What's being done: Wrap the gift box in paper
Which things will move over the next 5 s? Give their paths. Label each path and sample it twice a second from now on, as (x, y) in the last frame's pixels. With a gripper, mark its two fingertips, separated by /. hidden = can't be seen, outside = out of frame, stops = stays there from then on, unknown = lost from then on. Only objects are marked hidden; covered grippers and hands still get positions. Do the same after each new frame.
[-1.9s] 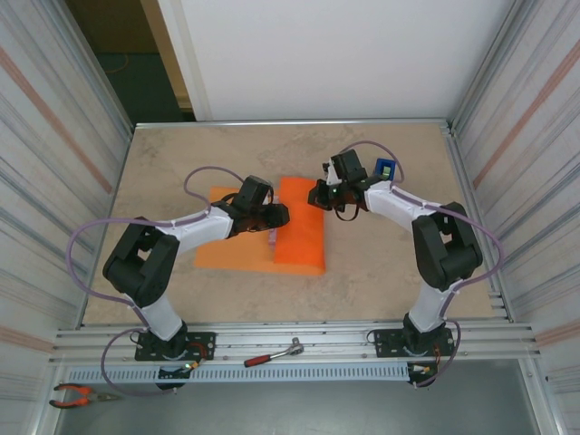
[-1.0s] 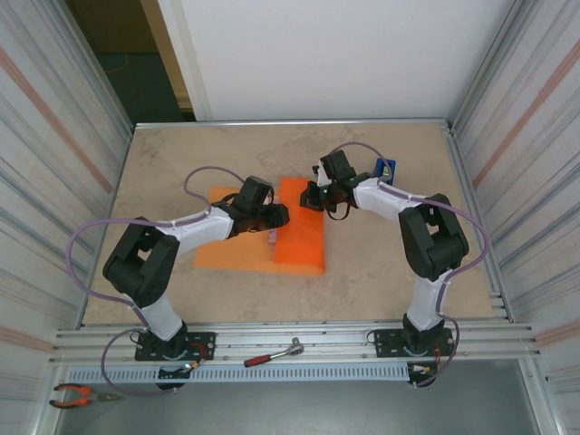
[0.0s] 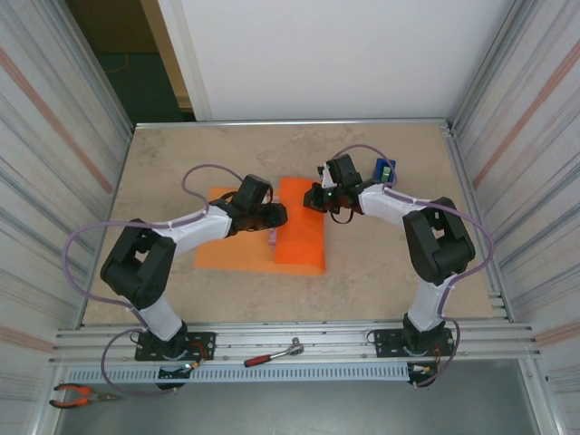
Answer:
robot's left gripper: (271, 218)/(283, 216) (210, 218)/(226, 210) (195, 241)/(213, 231) (207, 239)/(225, 230) (219, 210)/(236, 203) (210, 219)/(227, 210) (196, 239)/(215, 227) (221, 231)/(239, 223) (217, 210)/(233, 203) (213, 215)/(219, 212) (216, 215)/(216, 215)

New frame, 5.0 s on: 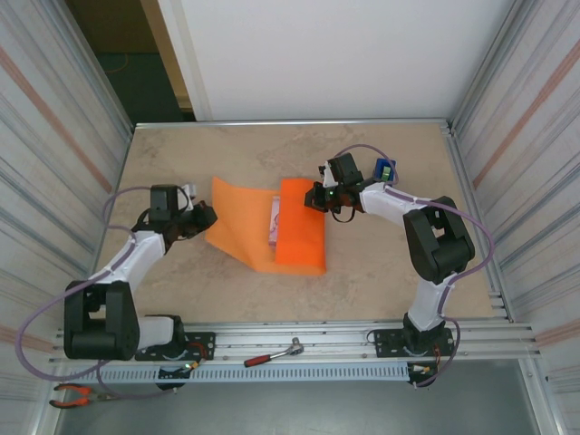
orange wrapping paper: (270, 223) (284, 224) (293, 224) (296, 224) stops
robot's left gripper: (216, 215)/(216, 215) (250, 209)/(250, 209) (290, 219)/(291, 219) (311, 230)/(311, 230) (316, 225)/(316, 225) (316, 230)/(316, 230) (317, 230)/(317, 230) (317, 230)/(317, 230) (317, 230)/(318, 229) (291, 206)/(301, 204) (269, 219)/(282, 215)
robot's right gripper: (306, 202)/(306, 202) (305, 203)/(305, 203) (305, 203)/(305, 203) (304, 203)/(304, 203) (304, 202)/(304, 202) (304, 202)/(304, 202) (321, 168)/(334, 177) (312, 192)/(330, 202) (310, 205)/(323, 212) stops

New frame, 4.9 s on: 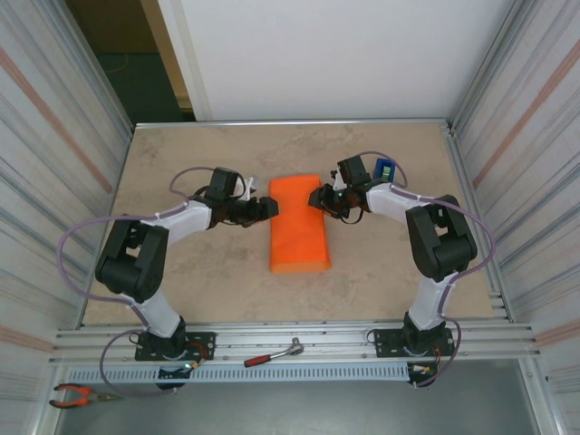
robot's left gripper: (266, 217)/(279, 212) (273, 219)/(286, 216) (272, 218)/(288, 218) (271, 219)/(288, 218) (271, 220)/(288, 220) (269, 222)/(286, 221) (270, 231)/(287, 230) (268, 229)/(285, 227) (271, 215)/(287, 212) stops
robot's right gripper: (310, 204)/(320, 209) (310, 204)/(319, 208) (311, 204)/(319, 208) (311, 204)/(319, 208) (311, 204)/(318, 208) (311, 204)/(318, 208) (311, 204)/(318, 208) (311, 204)/(318, 208) (310, 204)/(318, 208) (310, 204)/(318, 209) (314, 187)/(327, 197)

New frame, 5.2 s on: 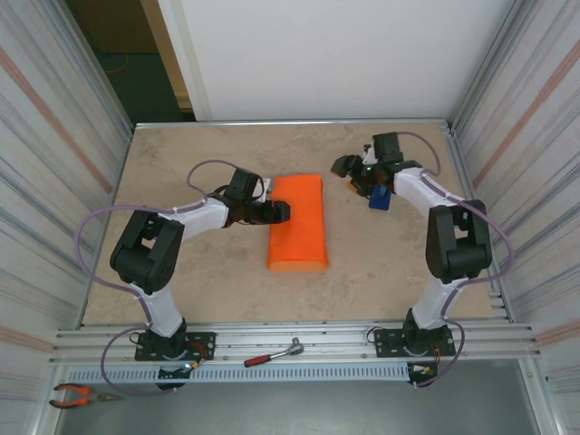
piece of clear tape: hidden (383, 187) (383, 187) (383, 187) (383, 187) (383, 188) (383, 192) (383, 203) (379, 204) (368, 201) (357, 197)
robot's right gripper: (333, 171)/(346, 183) (389, 172)/(395, 181) (386, 182)/(390, 189) (385, 182)/(387, 186) (384, 185)/(384, 185) (386, 182)/(386, 182) (387, 186)/(387, 186) (385, 200)/(385, 200) (383, 206)/(383, 206) (375, 207)/(375, 207) (367, 211)/(367, 211)

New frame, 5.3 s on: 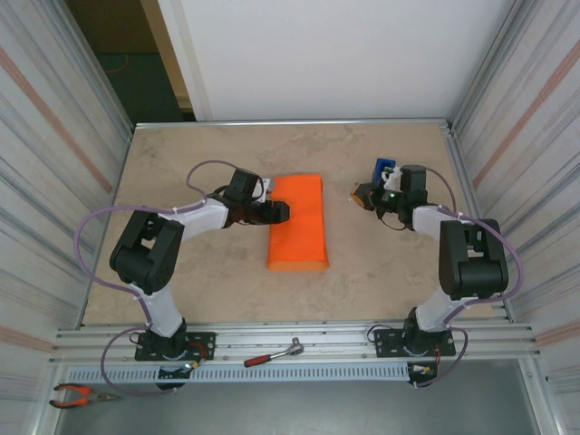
piece of clear tape: (351, 195) (324, 199) (320, 203) stops
robot's right gripper: (351, 192)/(351, 192) (319, 197)/(319, 197) (320, 205)/(320, 205) stops

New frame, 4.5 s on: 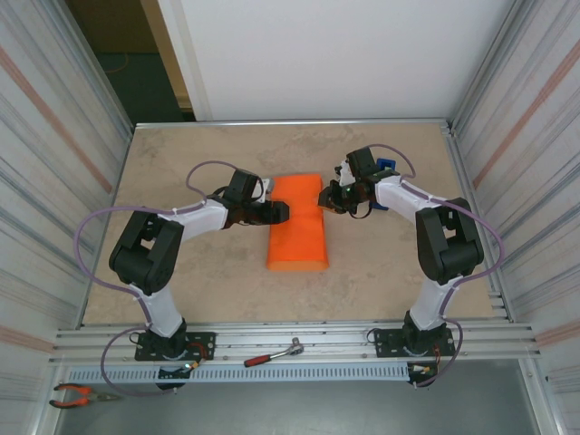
robot's right gripper: (319, 204)/(322, 205) (319, 203)/(323, 206) (318, 202)/(324, 205) (321, 201)/(328, 205) (325, 197)/(325, 197) (322, 204)/(322, 204) (323, 207)/(323, 207) (325, 207)/(325, 207) (326, 209)/(326, 209) (325, 211)/(325, 211) (326, 214)/(326, 214)

